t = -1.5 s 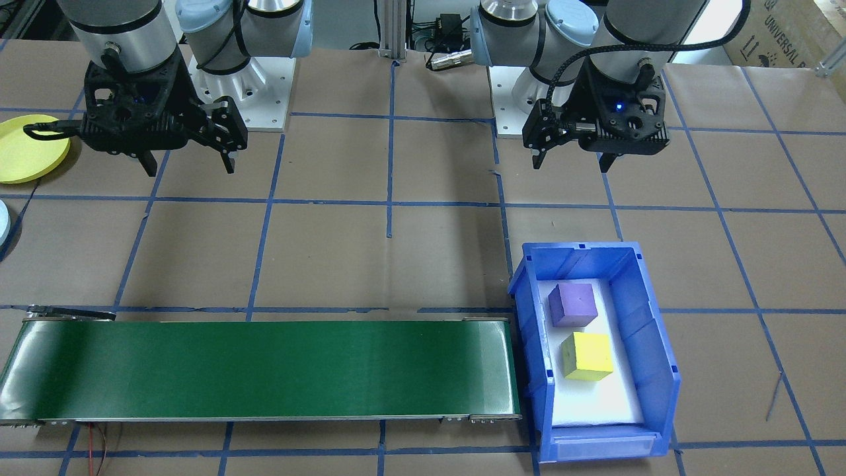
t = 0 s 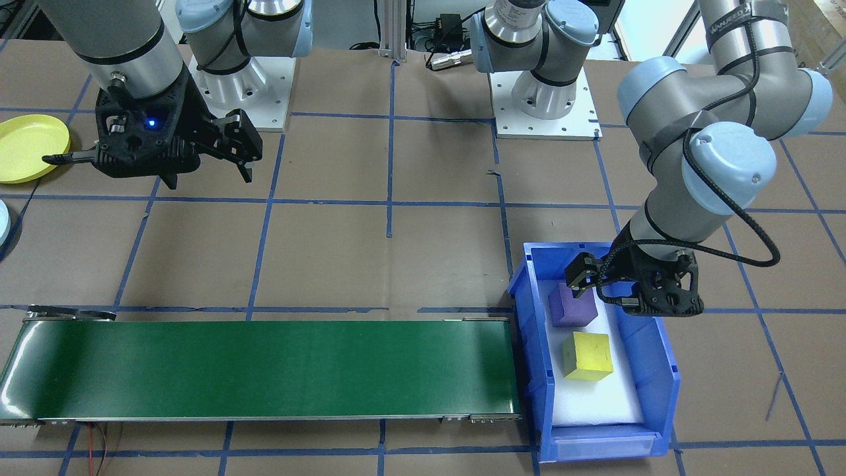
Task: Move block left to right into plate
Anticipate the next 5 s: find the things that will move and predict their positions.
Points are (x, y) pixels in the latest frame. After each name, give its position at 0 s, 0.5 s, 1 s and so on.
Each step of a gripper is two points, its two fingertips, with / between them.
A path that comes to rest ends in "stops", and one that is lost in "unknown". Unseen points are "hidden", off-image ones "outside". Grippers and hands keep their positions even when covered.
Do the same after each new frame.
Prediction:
purple cube: (572, 304) (572, 304) (572, 304) (564, 314) (553, 326) (533, 336) (489, 337) (473, 343) (460, 349) (439, 348) (418, 348)
robot's left gripper: (632, 294)/(576, 293) (610, 303)/(559, 302) (583, 312)/(557, 312) (597, 310)/(576, 310) (587, 326)/(560, 323) (546, 346)/(520, 343) (496, 344)/(472, 341) (511, 339)/(455, 333) (534, 346)/(475, 342) (628, 331)/(566, 333) (676, 326)/(617, 327)
robot's right gripper: (247, 177)/(177, 183) (237, 173)/(166, 178) (234, 172)/(163, 175) (235, 172)/(164, 175) (234, 172)/(164, 175) (235, 172)/(165, 175) (236, 172)/(166, 175) (235, 172)/(165, 176) (231, 174)/(161, 177) (199, 182)/(129, 182) (128, 194)/(66, 190)

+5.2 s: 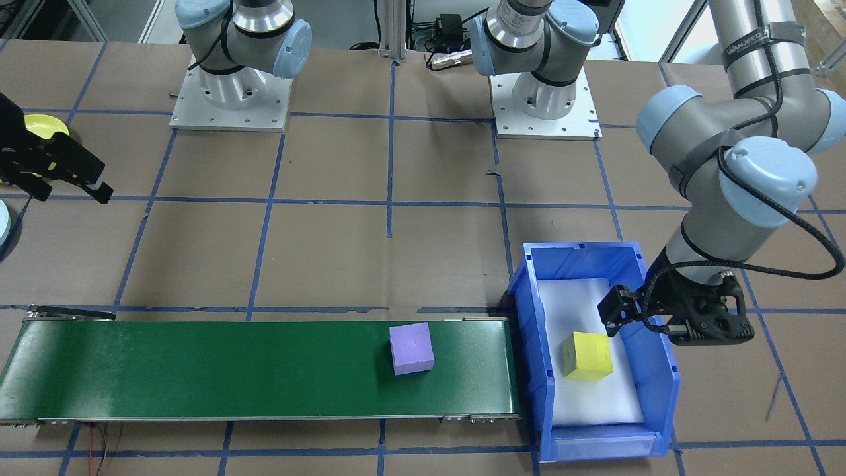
purple cube: (411, 348) (388, 349) (366, 349) (345, 350) (323, 350) (301, 350) (280, 350) (258, 350) (235, 350) (213, 350) (192, 350)
yellow cube: (587, 356) (587, 356) (591, 356) (598, 356) (605, 357) (587, 361) (549, 369) (510, 377) (480, 382) (461, 385) (440, 385)
robot's left gripper: (669, 330)/(612, 332) (646, 338)/(593, 343) (630, 351)/(580, 351) (617, 363)/(574, 360) (597, 363)/(582, 362) (631, 330)/(613, 329) (588, 323)/(567, 320) (522, 385)/(479, 379) (516, 372)/(459, 366) (563, 294)/(500, 291) (625, 156)/(557, 159)
robot's right gripper: (109, 198)/(52, 196) (80, 207)/(29, 211) (100, 215)/(52, 226) (109, 217)/(61, 234) (108, 222)/(59, 243) (80, 248)/(37, 270) (80, 265)/(41, 293) (81, 273)/(45, 305) (75, 265)/(47, 294) (50, 277)/(26, 291) (69, 319)/(44, 319)

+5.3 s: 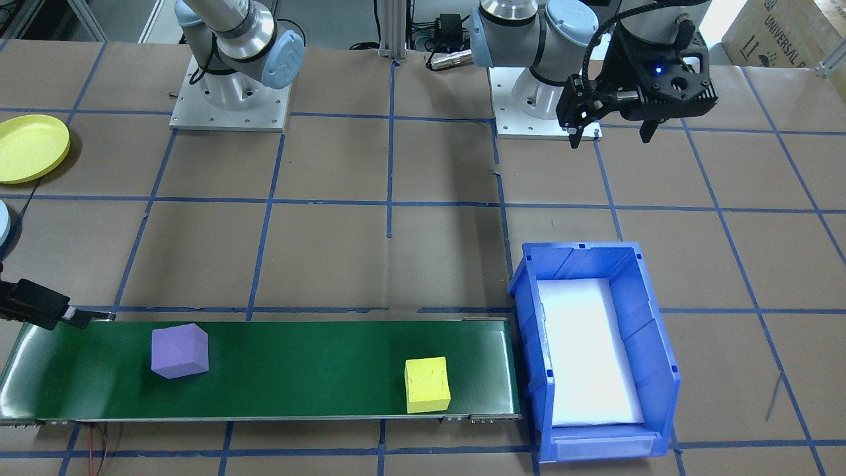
purple cube: (178, 350) (156, 350) (134, 350) (117, 351) (100, 351) (83, 352) (56, 351) (34, 350) hidden hidden hidden
yellow cube: (427, 385) (403, 385) (383, 385) (363, 385) (344, 385) (324, 385) (301, 385) (277, 385) (255, 385) (232, 385) (212, 386)
robot's left gripper: (643, 138)/(577, 142) (656, 149)/(591, 148) (645, 166)/(581, 159) stops
robot's right gripper: (88, 324)/(59, 325) (101, 327)/(71, 331) (98, 337)/(66, 345) (103, 339)/(69, 351) (104, 341)/(70, 352) (104, 341)/(71, 351) (80, 349)/(67, 351) (20, 331)/(5, 332) outside outside outside

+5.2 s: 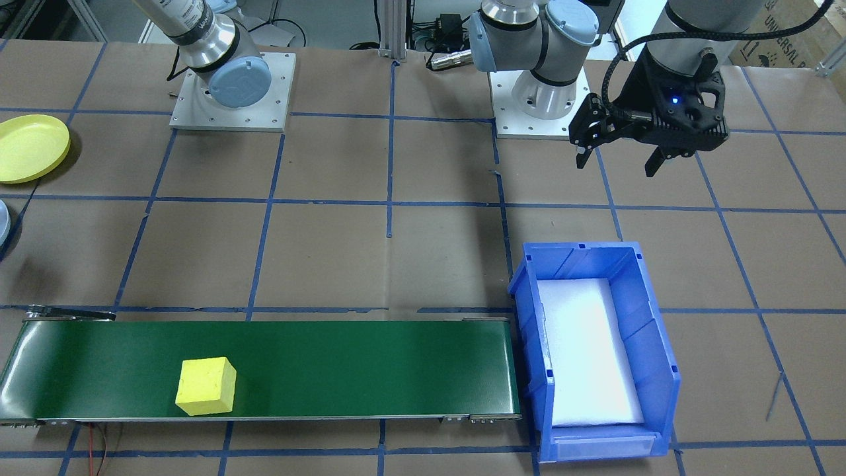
yellow cube: (206, 386) (183, 386) (161, 386) (143, 386) (125, 386) (99, 387) (64, 375) (26, 355) (13, 254) (2, 158) (4, 133)
robot's right gripper: outside outside (67, 325)/(29, 325) (97, 359)/(56, 361) (112, 373)/(72, 376) (117, 382)/(79, 384) (95, 386)/(82, 387) (47, 352)/(32, 352) (15, 217)/(1, 216) (6, 156)/outside (19, 128)/outside

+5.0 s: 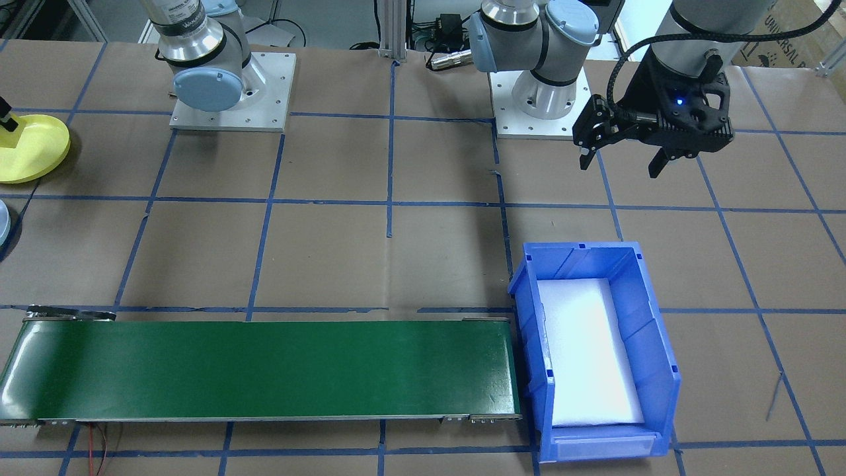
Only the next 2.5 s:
yellow cube: (4, 132) (23, 134) (36, 135) stops
robot's right gripper: (20, 128)/outside (14, 133)/outside (27, 147)/outside (94, 141)/(25, 134) (207, 153)/(140, 140) (248, 153)/(183, 147)

